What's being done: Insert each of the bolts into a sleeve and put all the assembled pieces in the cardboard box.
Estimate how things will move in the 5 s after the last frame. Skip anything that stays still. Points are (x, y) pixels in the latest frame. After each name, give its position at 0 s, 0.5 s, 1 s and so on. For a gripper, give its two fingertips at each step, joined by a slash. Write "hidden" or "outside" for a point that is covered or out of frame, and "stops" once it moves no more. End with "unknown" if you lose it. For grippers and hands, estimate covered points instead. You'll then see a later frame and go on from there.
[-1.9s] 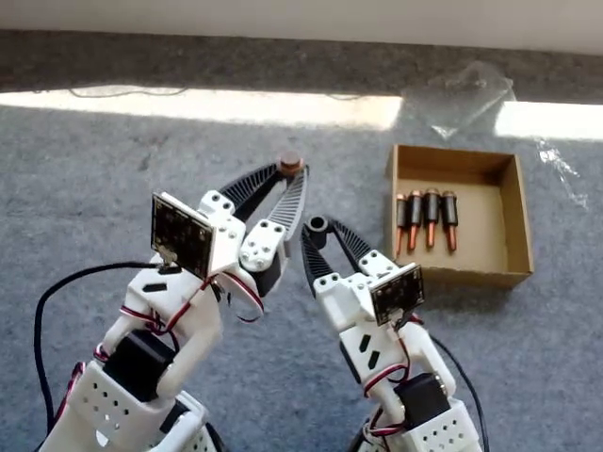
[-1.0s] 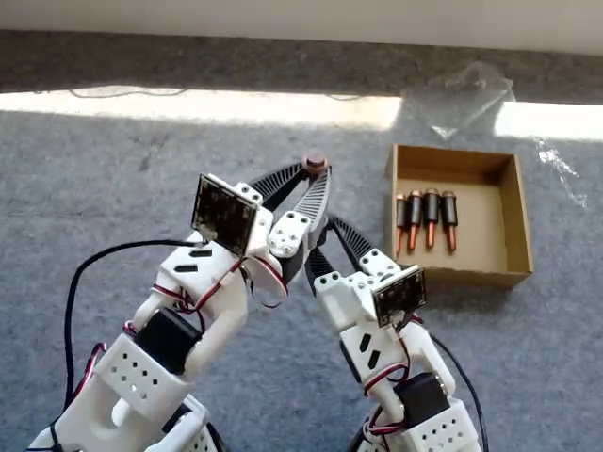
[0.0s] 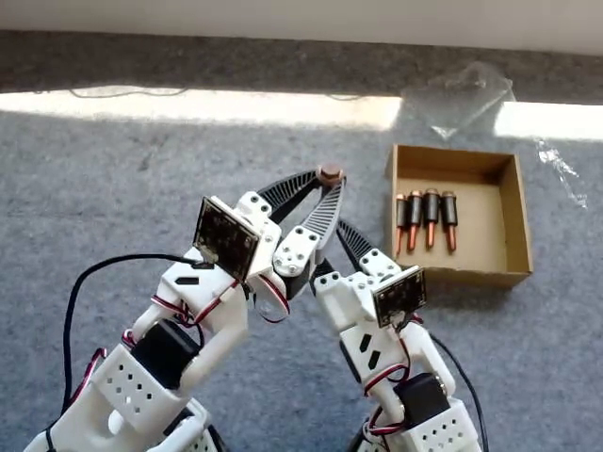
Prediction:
copper bolt: (329, 185) (322, 184) (316, 183) (321, 187) (322, 206) (321, 212) (319, 215) (318, 217) (317, 229) stops
left gripper: (318, 174)/(343, 179) (312, 174)/(336, 178) (305, 174)/(328, 177) (310, 179)/(334, 184) (312, 197)/(335, 202) (311, 202)/(334, 206) (309, 200)/(337, 209) (309, 199)/(338, 211) (302, 194)/(352, 219) (264, 161)/(299, 169) (186, 168)/(200, 171)

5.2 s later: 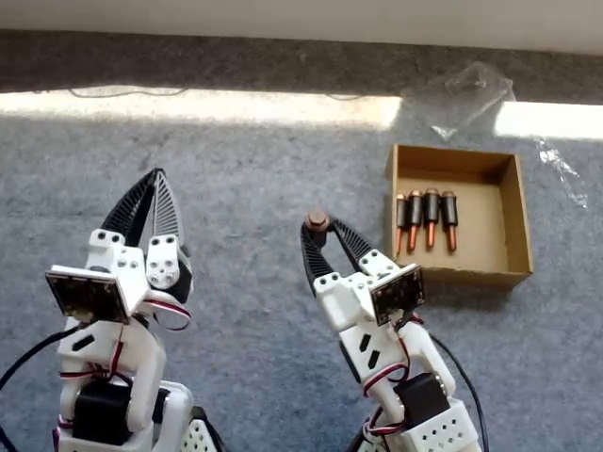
copper bolt: (318, 230) (325, 228) (343, 221) (395, 215) (447, 203) (474, 199) (469, 209) (479, 207) (475, 218) (470, 226) hidden
black sleeve: (318, 232) (325, 230) (344, 223) (395, 217) (447, 203) (477, 193) (471, 200) (481, 198) (475, 210) (469, 217) hidden
left gripper: (155, 170)/(161, 171) (173, 190)/(178, 191) (184, 250)/(189, 250) (187, 261)/(193, 259) (189, 269)/(195, 267) stops
right gripper: (305, 227)/(332, 221) (313, 224)/(339, 218) (332, 216)/(358, 213) (383, 208)/(409, 209) (432, 194)/(460, 197) (464, 192)/(489, 197) (459, 199)/(483, 204) (469, 197)/(494, 201) (464, 209)/(487, 212) (458, 217)/(482, 219) (450, 213)/(485, 211)

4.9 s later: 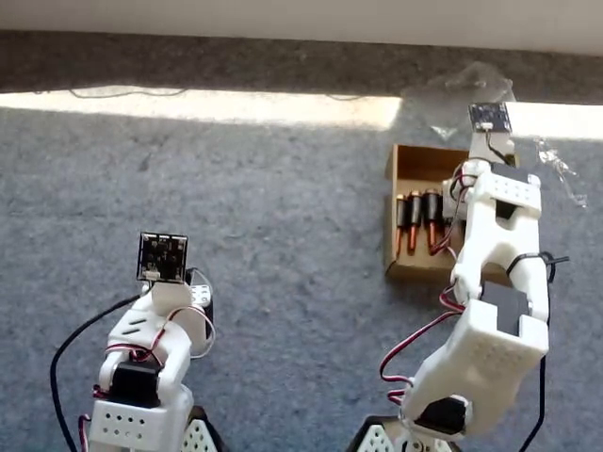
left gripper: (189, 271)/(195, 269) (189, 271)/(195, 269) (189, 283)/(195, 281) (179, 293)/(184, 291) (174, 300)/(180, 298) (174, 303)/(180, 301) (174, 303)/(180, 301) (174, 304)/(180, 302) (175, 311)/(181, 309) stops
right gripper: (450, 217)/(486, 215) (444, 187)/(476, 183) (433, 174)/(453, 161) (419, 208)/(427, 201) (412, 244)/(417, 242) (408, 258)/(414, 257) (404, 273)/(409, 272) (398, 297)/(404, 296) (397, 304)/(403, 303) stops

